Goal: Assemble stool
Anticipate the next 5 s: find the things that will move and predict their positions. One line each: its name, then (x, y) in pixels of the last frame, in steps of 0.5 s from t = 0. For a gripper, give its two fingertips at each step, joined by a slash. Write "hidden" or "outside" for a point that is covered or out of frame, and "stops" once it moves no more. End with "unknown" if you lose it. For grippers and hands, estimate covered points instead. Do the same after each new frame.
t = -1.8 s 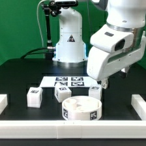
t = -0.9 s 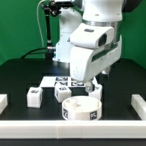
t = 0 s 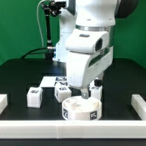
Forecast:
round white stool seat: (82, 109) (82, 109) (81, 109) (81, 109) (81, 109) (81, 109) (81, 109) (81, 110) (80, 111) (92, 113) (116, 114)
gripper: (87, 97)/(97, 87) (88, 103)/(98, 93) (88, 105)/(97, 95) (84, 98)/(92, 88) (79, 101)/(79, 90) (82, 103)/(81, 91) (81, 107)/(81, 95) (79, 106)/(79, 99) (79, 102)/(79, 102) (86, 104)/(86, 103) (115, 106)/(115, 106)

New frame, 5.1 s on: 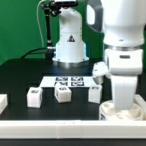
gripper: (120, 106)/(120, 105) (122, 106)/(122, 104) (124, 100)/(125, 89) (95, 89)/(99, 79) (91, 89)/(97, 80) (80, 89)/(99, 83) (80, 88)/(103, 84) (82, 87)/(106, 87) (81, 90)/(104, 90) (81, 90)/(103, 90) (81, 89)/(103, 89)

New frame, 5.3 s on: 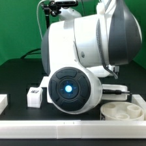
white stool leg: hidden hidden hidden hidden hidden (102, 78) (105, 82) (109, 84) (114, 85) (118, 87) (122, 89)
gripper: (80, 93)/(102, 94) (89, 96)/(101, 96) (90, 95)/(102, 95) (92, 83)/(104, 81) (93, 85)/(106, 83) (95, 79)/(108, 77) (97, 79)/(111, 76) (94, 83)/(109, 81) (102, 81)/(117, 79) (113, 79)/(127, 77) (117, 81)/(129, 80)

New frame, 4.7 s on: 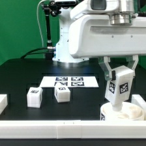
white stool leg: (120, 87) (124, 90) (124, 94) (123, 98) (124, 100) stops
gripper: (113, 79)/(127, 78) (119, 81)/(132, 80) (119, 86)/(131, 85) (118, 91)/(130, 89) (119, 92)/(131, 90) (114, 89)/(137, 87) (113, 75)/(137, 73) (111, 78)/(134, 76) (115, 81)/(137, 75) (122, 84)/(138, 76) (126, 88)/(128, 78)

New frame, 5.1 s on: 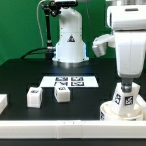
round white stool seat: (122, 114) (122, 114) (122, 114) (121, 113) (121, 113) (119, 114) (118, 114) (120, 114) (122, 115) (122, 113) (122, 113)
white stool leg: (125, 100) (125, 100) (125, 100) (124, 100) (124, 100) (120, 100) (119, 101) (119, 102) (120, 103) (128, 102) (131, 101)
gripper: (127, 89)/(125, 79) (129, 91)/(117, 81) (127, 95)/(111, 84) (122, 92)/(114, 87) (119, 92)/(115, 87) (110, 92)/(115, 87) (108, 92)/(118, 87) (108, 91)/(121, 88) (114, 91)/(130, 90) (126, 89)/(140, 91) (133, 88)/(144, 92)

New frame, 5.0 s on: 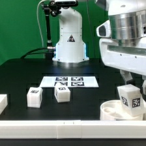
gripper: (133, 88)/(144, 92) (132, 86)/outside (133, 74)/outside (129, 77)/outside (130, 77)/outside (142, 77)/outside outside outside/(139, 77) (143, 94)/(128, 84) (137, 94)/(129, 88) (135, 94)/(130, 89)

